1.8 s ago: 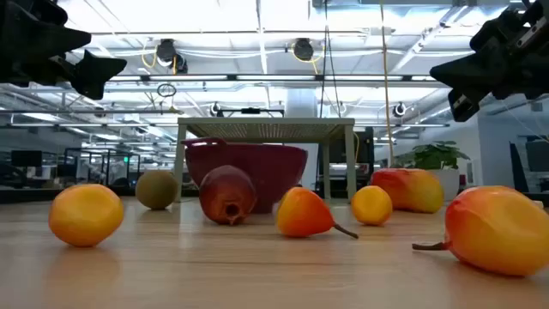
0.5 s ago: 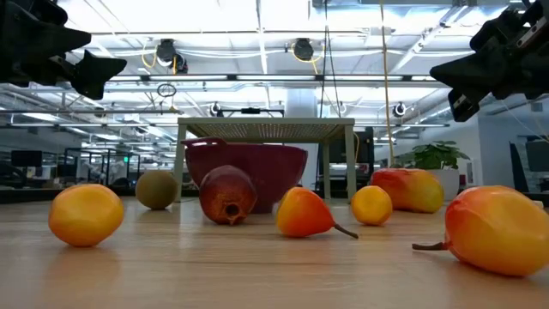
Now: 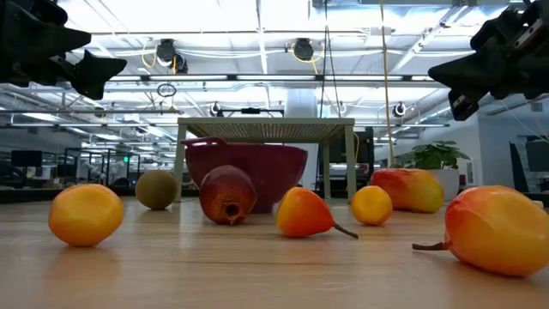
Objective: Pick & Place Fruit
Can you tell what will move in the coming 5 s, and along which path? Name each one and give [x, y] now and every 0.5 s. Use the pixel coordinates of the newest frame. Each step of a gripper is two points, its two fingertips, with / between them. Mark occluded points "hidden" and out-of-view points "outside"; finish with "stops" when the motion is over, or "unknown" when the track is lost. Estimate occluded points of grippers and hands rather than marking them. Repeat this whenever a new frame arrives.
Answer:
robot's left gripper: [124, 61]/[87, 35] [124, 62]/[86, 44] [124, 61]/[86, 45] outside [156, 5]/outside outside [203, 56]/[229, 23] [209, 95]/[246, 75] [204, 129]/[241, 119] [193, 152]/[229, 148] [190, 166]/[224, 165]
robot's right gripper: [428, 99]/[428, 99] [426, 63]/[426, 63] [429, 37]/[428, 38] [427, 42]/[427, 43] [426, 44]/[426, 44] [426, 44]/[426, 44] [426, 43]/[426, 44] [426, 46]/[425, 46] [424, 54]/[424, 54] stops

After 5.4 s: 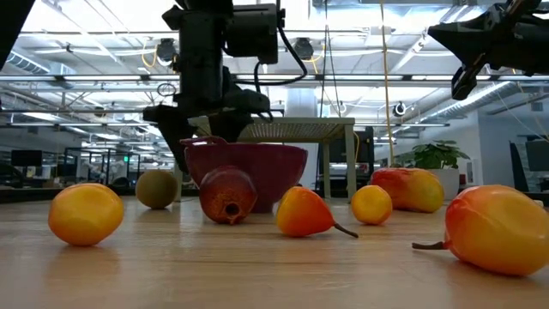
maroon colander: [245, 176] [247, 176] [250, 176] [244, 118] [238, 61] [230, 22] [229, 14] [239, 16] [252, 18] [264, 19] [263, 24]
robot's left gripper: [188, 174]/[221, 174] [197, 174]/[211, 174] [205, 173]/[206, 172] [207, 157]/[207, 157] [208, 90]/[208, 90] [193, 43]/[193, 43] [195, 44]/[195, 44] [209, 43]/[209, 43] [225, 48]/[225, 48] [243, 18]/[243, 18] [242, 19]/[242, 19]

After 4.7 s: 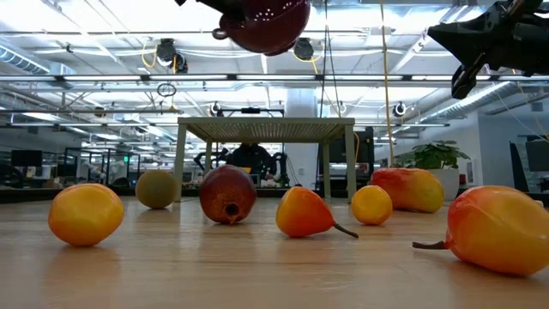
maroon colander: [264, 18] [262, 28] [259, 45] [248, 51] [241, 55] [240, 53] [240, 64] [240, 80] [238, 93] stops
robot's left gripper: [243, 18]/[243, 18] [238, 28]/[238, 28] [233, 45]/[233, 45] [221, 56]/[221, 56] [214, 64]/[214, 64] [215, 61]/[215, 61] [214, 69]/[214, 69] [216, 85]/[216, 85] [213, 92]/[213, 92] [213, 95]/[213, 95] [215, 100]/[215, 100]

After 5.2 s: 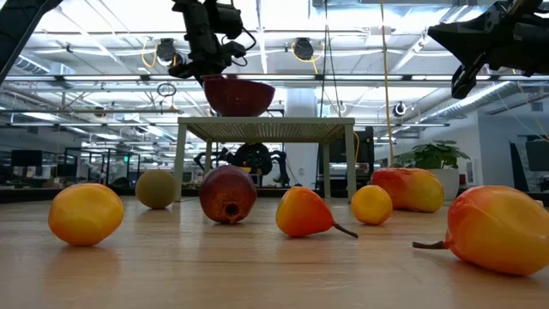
robot's left gripper: [215, 100]/[215, 100] [216, 100]/[216, 100] [215, 100]/[215, 100] [213, 101]/[217, 100] [201, 87]/[207, 85] [185, 8]/[188, 5] outside outside outside [186, 1]/[186, 0] [169, 22]/[169, 22]
robot's right gripper: [424, 54]/[424, 54] [424, 54]/[424, 55] [424, 54]/[424, 54] [424, 54]/[424, 54] [424, 54]/[424, 54] [424, 54]/[424, 54] [424, 54]/[424, 54] [428, 48]/[428, 48] [431, 40]/[431, 40] [428, 43]/[428, 44] [426, 39]/[425, 40]

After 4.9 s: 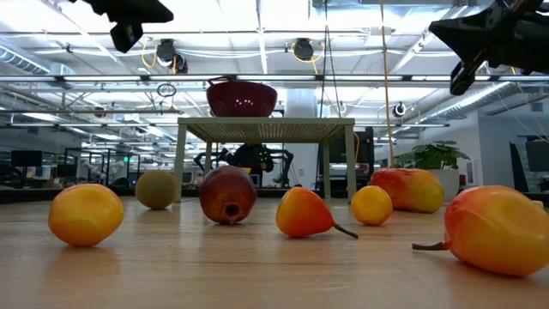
robot's left gripper: [173, 17]/[173, 16] [151, 31]/[151, 31] [134, 46]/[134, 45] [124, 42]/[124, 41] [120, 38]/[120, 37] [122, 33]/[122, 33] stops
robot's right gripper: [426, 41]/[425, 42] [416, 38]/[416, 39] [388, 26]/[387, 26] [363, 10]/[363, 10] [369, 41]/[369, 41] [397, 73]/[397, 73] [409, 96]/[409, 96] [405, 95]/[406, 96] [396, 95]/[406, 102] [400, 111]/[421, 119] [395, 141]/[421, 149]

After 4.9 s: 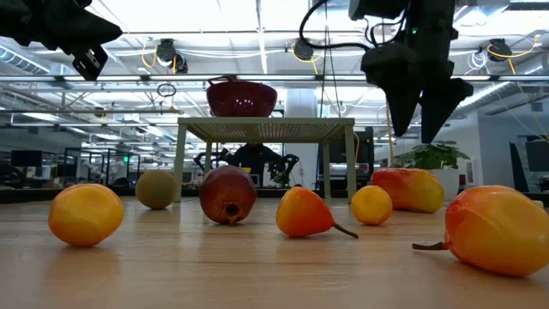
red and yellow mango: [407, 190] [407, 190] [407, 190] [407, 190] [407, 190] [407, 190] [411, 190] [412, 190] [407, 180] [360, 101] [315, 24]
robot's right gripper: [398, 137]/[424, 144] [400, 145]/[424, 152] [396, 144]/[424, 152] [384, 140]/[413, 152] [388, 162]/[421, 171] [383, 175]/[417, 185] [391, 193]/[425, 202] [390, 192]/[412, 199] [392, 188]/[411, 197] [324, 61]/[333, 91] outside/[299, 22]

